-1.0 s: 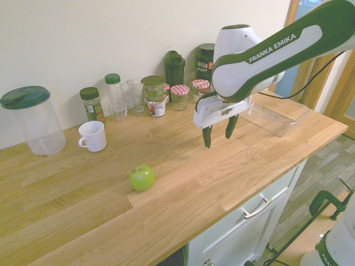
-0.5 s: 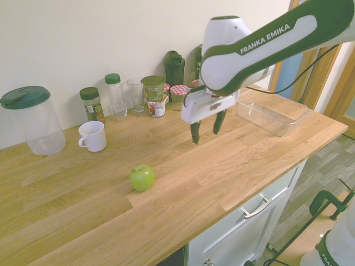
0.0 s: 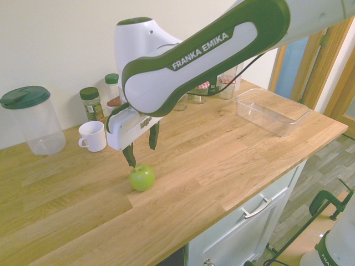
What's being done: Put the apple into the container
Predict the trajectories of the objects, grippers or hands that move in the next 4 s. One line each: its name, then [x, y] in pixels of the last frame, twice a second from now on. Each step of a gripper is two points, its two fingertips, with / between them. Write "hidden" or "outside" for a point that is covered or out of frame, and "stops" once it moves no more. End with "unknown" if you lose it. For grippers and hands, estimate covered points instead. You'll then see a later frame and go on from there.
green apple: [142, 178] [142, 178] [141, 179] [141, 178] [144, 163] [227, 91] [265, 91] [271, 105] [268, 110]
robot gripper: [133, 166]/[153, 149] [129, 185]/[148, 165] [133, 192]/[149, 171] [135, 191]/[150, 171] [139, 176]/[154, 157] [219, 98]/[237, 91] [255, 96]/[274, 93] [262, 109]/[280, 109] [260, 114]/[277, 113]

